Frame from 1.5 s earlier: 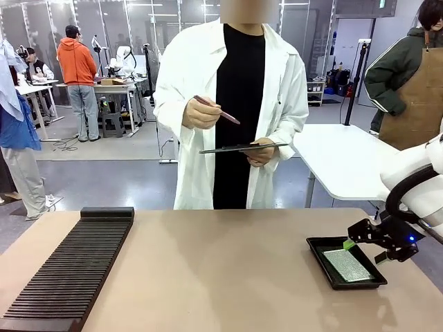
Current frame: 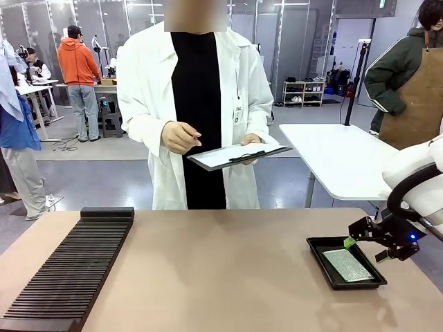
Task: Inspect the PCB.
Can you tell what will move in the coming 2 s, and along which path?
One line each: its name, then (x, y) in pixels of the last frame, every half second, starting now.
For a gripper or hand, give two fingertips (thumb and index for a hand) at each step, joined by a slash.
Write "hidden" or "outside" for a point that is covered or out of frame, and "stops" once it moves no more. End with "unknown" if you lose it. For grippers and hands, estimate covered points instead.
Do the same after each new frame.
black clipboard with paper: (239, 156) (220, 151) (209, 146) (219, 150) (229, 149)
pink pen: (188, 135) (190, 137) (198, 137) (205, 141) hidden
hand on the left: (201, 135)/(200, 144) (202, 137)/(196, 146) (210, 141)/(200, 145) (213, 144)/(206, 150) (201, 145)/(204, 159)
hand on the right: (242, 144)/(242, 161) (229, 141)/(227, 155) (229, 140)/(223, 149) (238, 143)/(236, 154) (246, 143)/(244, 155)
robot's right gripper: (375, 260)/(347, 245) (392, 257)/(368, 234) outside/(442, 233) outside outside

